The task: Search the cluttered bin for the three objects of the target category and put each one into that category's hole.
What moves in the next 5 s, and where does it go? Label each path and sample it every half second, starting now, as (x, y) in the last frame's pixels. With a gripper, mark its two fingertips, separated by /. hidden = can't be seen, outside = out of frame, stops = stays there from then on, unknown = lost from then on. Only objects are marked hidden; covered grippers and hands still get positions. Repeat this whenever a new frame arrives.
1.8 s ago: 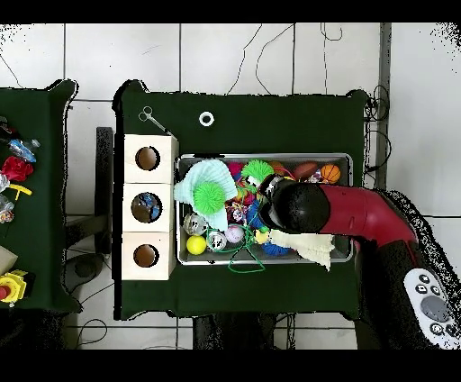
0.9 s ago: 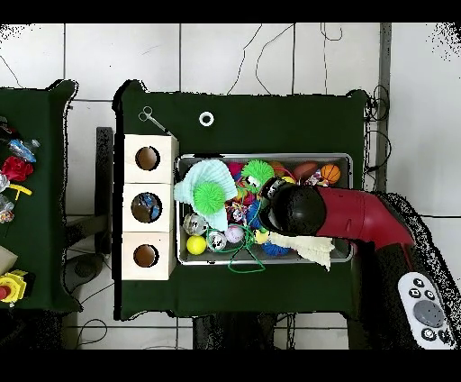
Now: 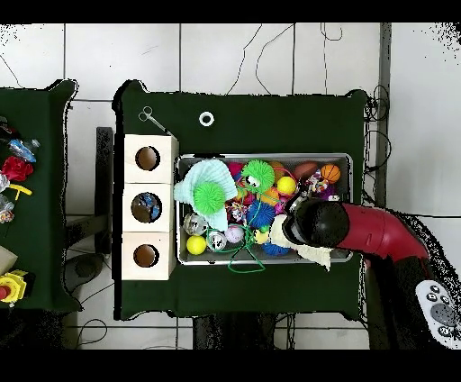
cream knitted cloth: (302, 239) (302, 239) (302, 239) (302, 239) (302, 239) (302, 239) (302, 239) (301, 239) (299, 238) (298, 234) (291, 225)
gripper: (298, 205)/(310, 215) (299, 202)/(310, 211) (296, 205)/(307, 213) (286, 211)/(297, 219) (276, 224)/(288, 232) (281, 239)/(293, 247) (285, 241)/(297, 249) (296, 222)/(301, 225) (305, 214)/(305, 214) (309, 214)/(309, 214) (296, 210)/(296, 210)

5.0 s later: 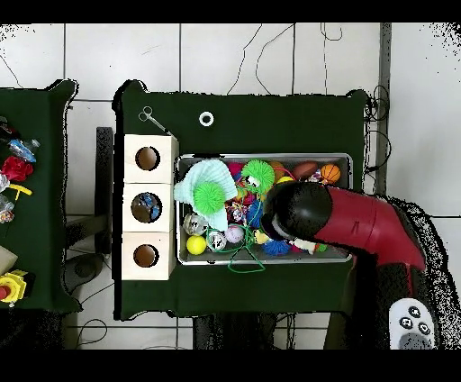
cream knitted cloth: (291, 225) hidden (228, 208) (211, 179) (205, 145) (199, 119) (181, 103) (165, 96) (153, 102) (146, 112) (144, 120)
gripper: (299, 212)/(299, 212) (263, 197)/(263, 197) (236, 197)/(236, 197) (219, 173)/(219, 173) (200, 137)/(200, 137) (191, 106)/(191, 106) (168, 78)/(168, 78) (143, 74)/(143, 74) (125, 78)/(125, 78) (112, 85)/(112, 85) (126, 106)/(126, 106)

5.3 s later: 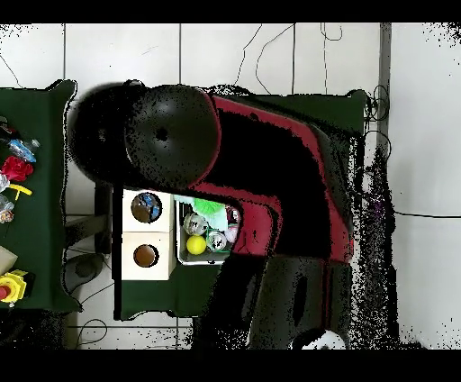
cream knitted cloth: hidden hidden hidden (217, 194) (222, 196) (231, 205) (234, 209) (234, 208) (232, 206) stops
gripper: (170, 123)/(170, 123) (214, 157)/(214, 157) (222, 177)/(222, 177) (224, 184)/(224, 184) (230, 190)/(230, 190) (241, 201)/(241, 201) (247, 208)/(247, 208) (243, 209)/(243, 209) (239, 209)/(239, 209) (239, 208)/(239, 208) (243, 209)/(243, 209)

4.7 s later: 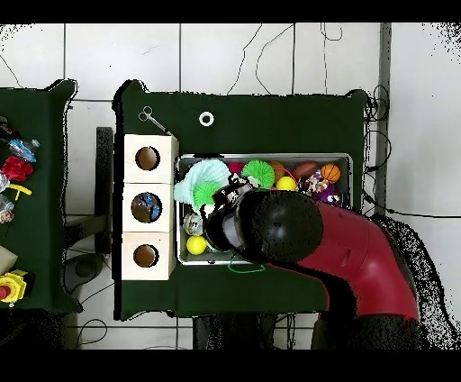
cream knitted cloth: (230, 204) (232, 202) (230, 193) stops
gripper: (241, 209)/(241, 209) (242, 205)/(245, 209) (238, 195)/(247, 212) (241, 194)/(251, 211) (266, 192)/(277, 206) (304, 196)/(318, 205) (306, 188)/(320, 194) (280, 172)/(295, 173) (259, 169)/(274, 166) (268, 181)/(281, 175) (264, 196)/(278, 188)

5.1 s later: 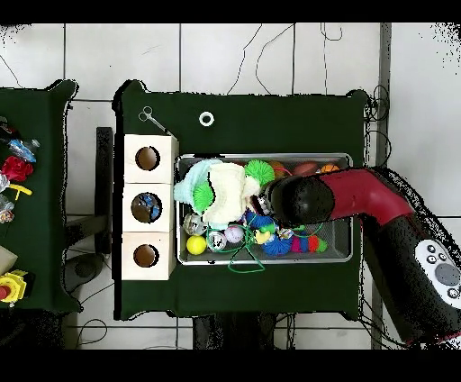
gripper: (261, 198)/(273, 190) (253, 206)/(265, 197) (273, 214)/(284, 205) (287, 226)/(299, 218) (277, 230)/(288, 222) (268, 219)/(273, 215) (267, 214)/(267, 214) (269, 207)/(269, 207) (261, 200)/(261, 200) (227, 195)/(227, 195) (212, 190)/(212, 190)

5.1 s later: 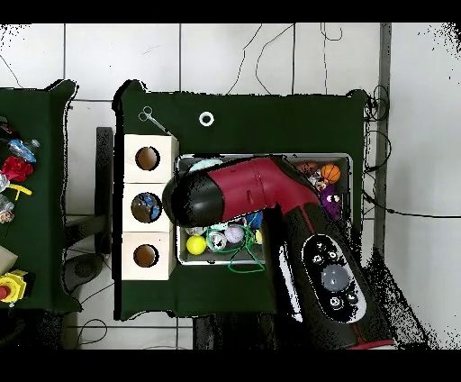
multicolored candy packet: hidden hidden hidden (178, 126) (146, 120) (139, 115) (143, 112) hidden hidden hidden hidden
gripper: (211, 186)/(211, 186) (206, 147)/(206, 147) (199, 123)/(199, 123) (173, 112)/(173, 112) (139, 105)/(139, 105) (141, 97)/(141, 97) (152, 98)/(152, 98) (156, 110)/(156, 110) (153, 117)/(153, 117) (147, 125)/(147, 125) (138, 141)/(138, 141)

